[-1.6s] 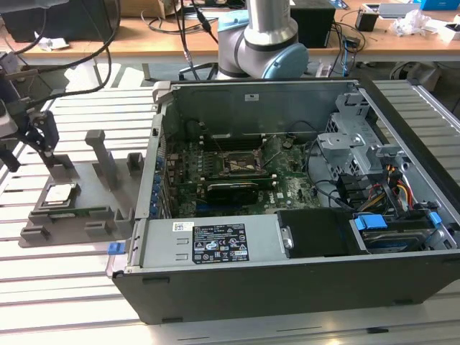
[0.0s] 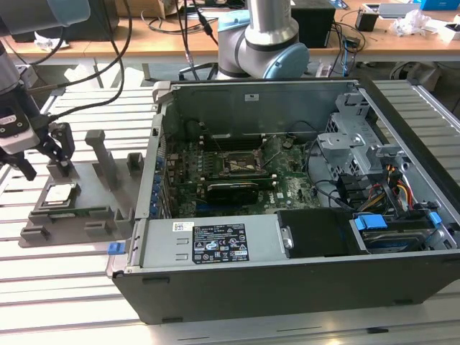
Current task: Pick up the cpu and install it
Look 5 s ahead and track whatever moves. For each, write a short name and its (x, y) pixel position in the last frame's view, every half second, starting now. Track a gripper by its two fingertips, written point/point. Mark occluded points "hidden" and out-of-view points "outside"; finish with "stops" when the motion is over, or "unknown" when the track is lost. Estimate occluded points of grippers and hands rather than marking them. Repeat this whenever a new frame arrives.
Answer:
gripper: (68, 173)/(36, 176) (70, 176)/(38, 179) (70, 179)/(39, 182) (72, 182)/(41, 185) (74, 185)/(43, 188) (75, 189)/(45, 192) (74, 189)/(44, 192) (75, 190)/(45, 193) (76, 191)/(47, 194) stops

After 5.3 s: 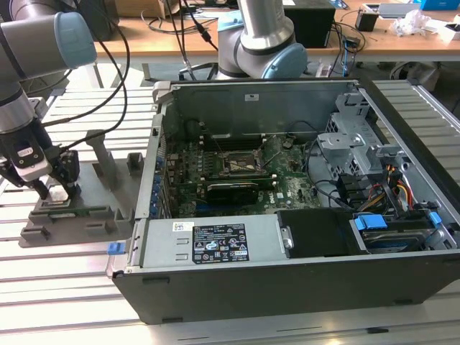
silver square CPU chip: (59, 194) (59, 194) (58, 193) (56, 190) (53, 186) (51, 182) (48, 178) (45, 173) (42, 169) (37, 162) (31, 155)
gripper: (73, 193)/(50, 195) (73, 193)/(50, 195) (73, 192)/(50, 194) (71, 189)/(47, 191) (68, 185)/(45, 187) (66, 179)/(42, 182) (63, 173)/(38, 176) (60, 169)/(35, 171) (58, 166)/(33, 168) (56, 162)/(30, 164) (50, 152)/(23, 154)

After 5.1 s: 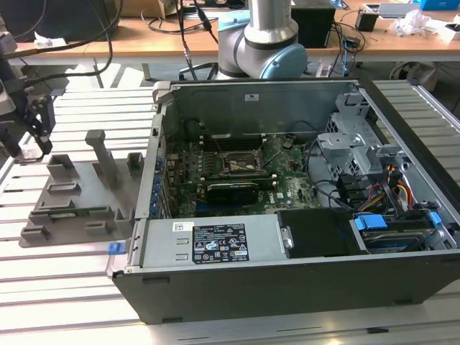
silver square CPU chip: (30, 153) (26, 145) (21, 138) (17, 130) (13, 123) (9, 117) (5, 110) (2, 106) (1, 100) (2, 96) (5, 95)
gripper: (49, 151)/(23, 153) (45, 144)/(18, 146) (41, 137)/(13, 139) (36, 128)/(6, 130) (32, 122)/(2, 124) (26, 113)/outside (23, 108)/outside (21, 104)/outside (18, 98)/outside (19, 93)/outside (21, 94)/outside

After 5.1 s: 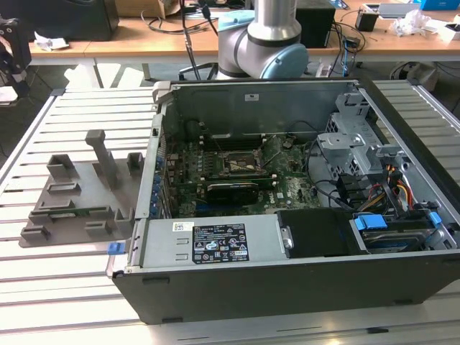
silver square CPU chip: (6, 95) (24, 95) (42, 94) (59, 95) (73, 96) (83, 98) (94, 101) (101, 102) (109, 104) (118, 105) (131, 106)
gripper: (23, 94)/outside (44, 93)/(13, 95) (61, 94)/(30, 96) (79, 94)/(48, 96) (94, 96)/(64, 98) (105, 98)/(74, 100) (114, 101)/(84, 103) (121, 102)/(91, 104) (130, 104)/(100, 106) (140, 106)/(111, 108) (150, 106)/(121, 108)

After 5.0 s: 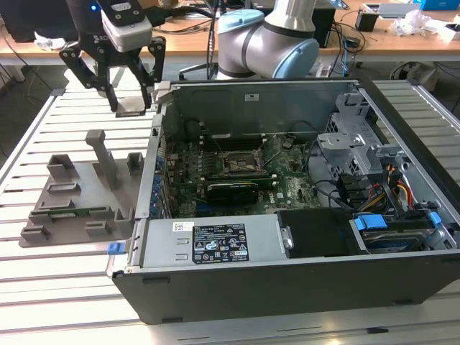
silver square CPU chip: (131, 106) (139, 106) (152, 105) (166, 105) (176, 104) (184, 104) (192, 104) (201, 104) (207, 104) (214, 104) (222, 104)
gripper: (150, 106)/(121, 108) (160, 106)/(131, 108) (172, 106)/(144, 108) (185, 106)/(157, 108) (195, 106)/(167, 108) (203, 106)/(175, 108) (210, 106)/(182, 108) (220, 106)/(192, 108) (226, 106)/(198, 108) (232, 106)/(205, 108) (240, 106)/(212, 108)

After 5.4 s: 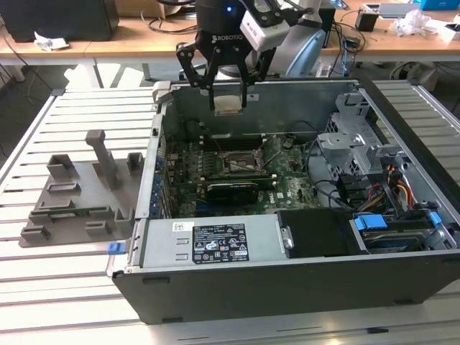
silver square CPU chip: (228, 104) (234, 104) (239, 104) (245, 104) (251, 104) (257, 104) (263, 104) (268, 105) (273, 106) (278, 107) (283, 108)
gripper: (245, 107)/(218, 108) (250, 107)/(223, 109) (256, 107)/(229, 109) (263, 107)/(236, 109) (268, 107)/(241, 109) (273, 107)/(246, 109) (279, 107)/(252, 109) (284, 107)/(258, 109) (290, 107)/(263, 109) (293, 108)/(266, 110) (296, 109)/(269, 110)

